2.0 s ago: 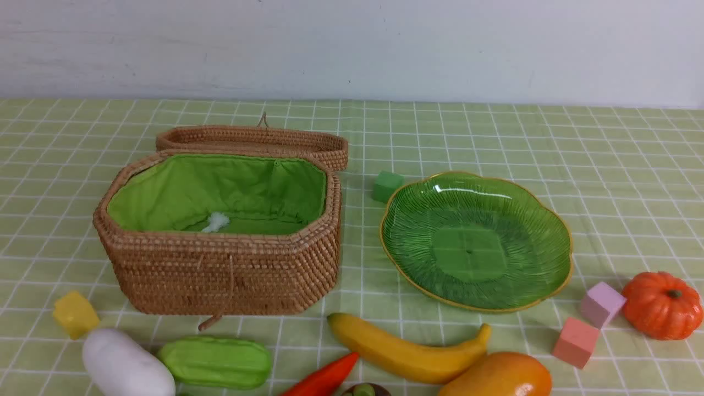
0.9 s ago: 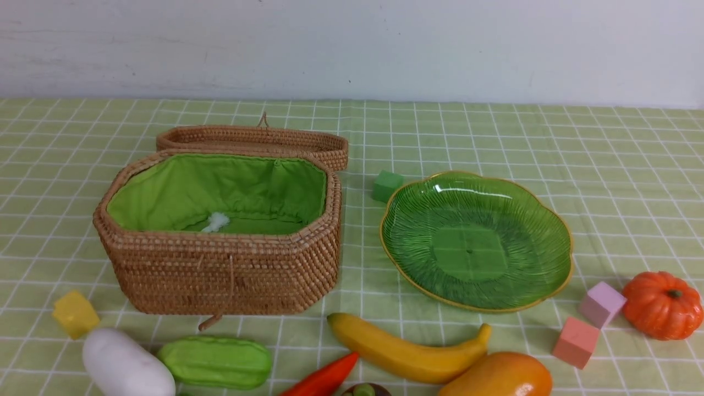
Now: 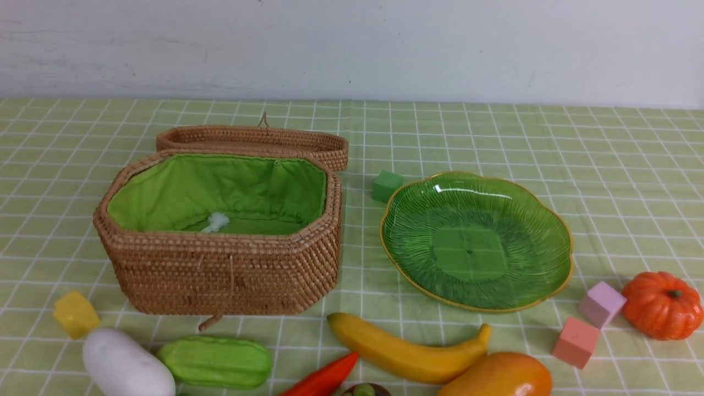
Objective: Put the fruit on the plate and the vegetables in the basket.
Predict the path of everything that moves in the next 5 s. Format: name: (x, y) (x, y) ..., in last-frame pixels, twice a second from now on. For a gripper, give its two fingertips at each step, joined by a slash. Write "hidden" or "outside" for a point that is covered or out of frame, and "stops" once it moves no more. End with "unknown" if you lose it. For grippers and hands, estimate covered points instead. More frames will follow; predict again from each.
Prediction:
orange pumpkin: (662, 306) (662, 306) (662, 306) (662, 306) (662, 305) (663, 305) (674, 246) (416, 26) (241, 178) (205, 214) (190, 228)
robot's right gripper: outside outside outside outside (692, 301)/outside (666, 291)/(695, 298) (697, 235)/(702, 236) (456, 2)/(460, 2) (255, 158)/(261, 156) (251, 172)/(291, 151) (376, 280)/(397, 235)

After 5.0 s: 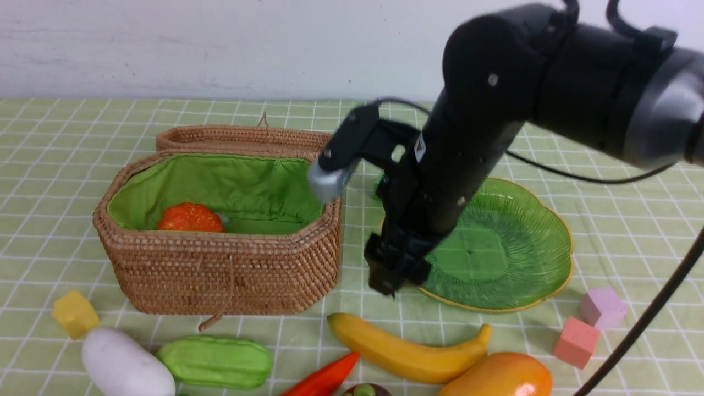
yellow banana: (409, 352) (409, 353) (388, 310) (422, 255) (443, 228) (445, 241) stops
orange mango: (497, 381) (497, 381) (496, 378) (497, 380) (497, 380) (496, 379) (496, 379) (500, 376) (512, 354) (525, 305) (525, 237)
robot's right gripper: (376, 280)/(397, 235) (397, 377)/(407, 329) (383, 342)/(389, 315) (402, 171)/(425, 164) (416, 210)/(436, 221) (419, 188)/(463, 195) (503, 339)/(566, 360) (464, 374)/outside (467, 391)/outside (512, 315)/(561, 323) (504, 230)/(545, 242)

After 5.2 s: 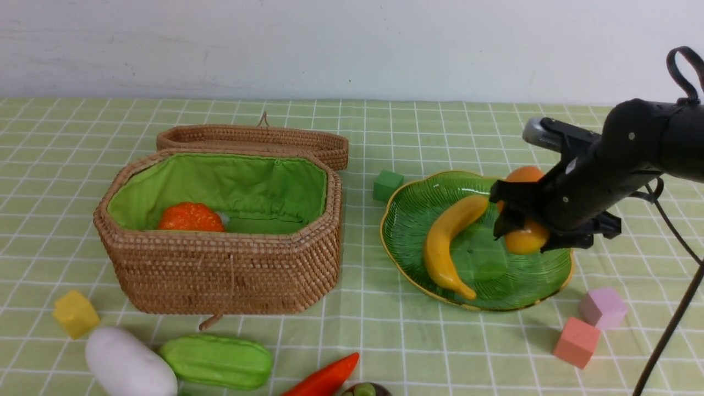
orange mango: (525, 210) (502, 233) (482, 241) hidden (477, 241) stops
dark purple mangosteen: (365, 393) (365, 393) (365, 393) hidden (393, 394) (424, 361) (477, 307) (530, 253) (522, 265) (517, 274) hidden
red-orange carrot with green leaves: (315, 384) (315, 384) (315, 384) (315, 384) (315, 384) (315, 384) (315, 384) (315, 384) (315, 384) (318, 388) (291, 319)
robot's right gripper: (498, 232)/(538, 243) (508, 210)/(563, 215) (380, 336)/(422, 300) outside/(370, 394) outside (412, 289)/(454, 264) (506, 223)/(549, 222) (506, 198)/(560, 200) (415, 274)/(437, 244) outside/(276, 366) outside/(295, 393)

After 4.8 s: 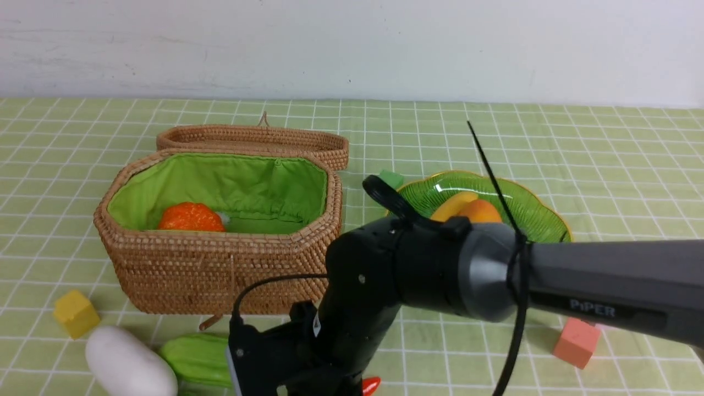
red-orange carrot with green leaves: (323, 394) (242, 206) (199, 116) (214, 175) (223, 211) stops
robot's right gripper: outside (219, 262)/(216, 223) (213, 162)/(231, 138) (198, 159)/(237, 110) (378, 135)/(383, 122) outside outside outside outside outside outside

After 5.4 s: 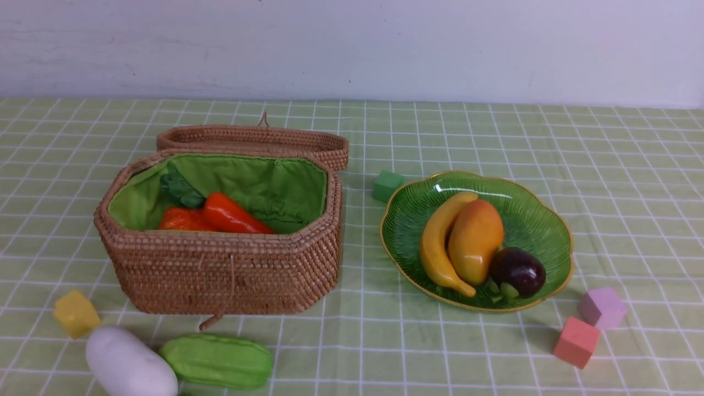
white radish: (131, 365) (131, 365) (131, 365) (131, 365) (131, 365) (127, 367) (116, 372) (94, 262) (176, 164) (245, 179) (268, 196)
robot's left gripper: outside outside outside outside (27, 380)/(69, 343) (59, 365)/(119, 326) (84, 391)/(137, 359) (58, 298)/(112, 273) (159, 140)/(196, 109) (174, 158)/(214, 125) (117, 132)/(173, 100)

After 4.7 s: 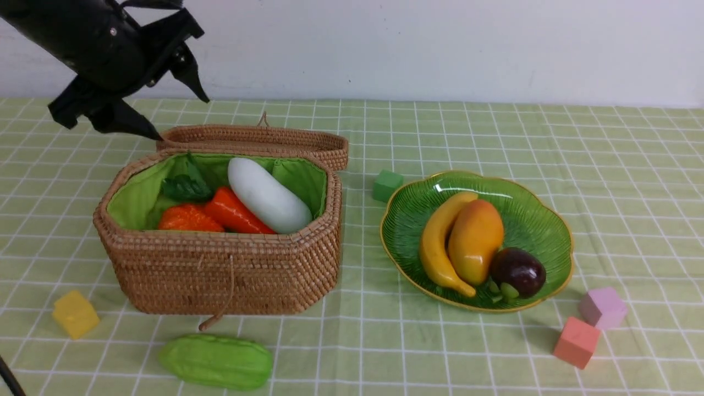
green cucumber: (216, 362) (216, 362) (216, 362) (218, 351) (218, 366) (214, 364) (188, 235) (189, 214) (199, 229) (207, 241) (207, 241)
robot's left gripper: (160, 132)/(203, 98) (94, 218)/(155, 183) (148, 377)/(186, 324) (171, 379)/(200, 331) (175, 374)/(195, 340) (171, 385)/(195, 351) (140, 236)/(163, 199) (162, 173)/(184, 144) (144, 153)/(186, 113) outside outside

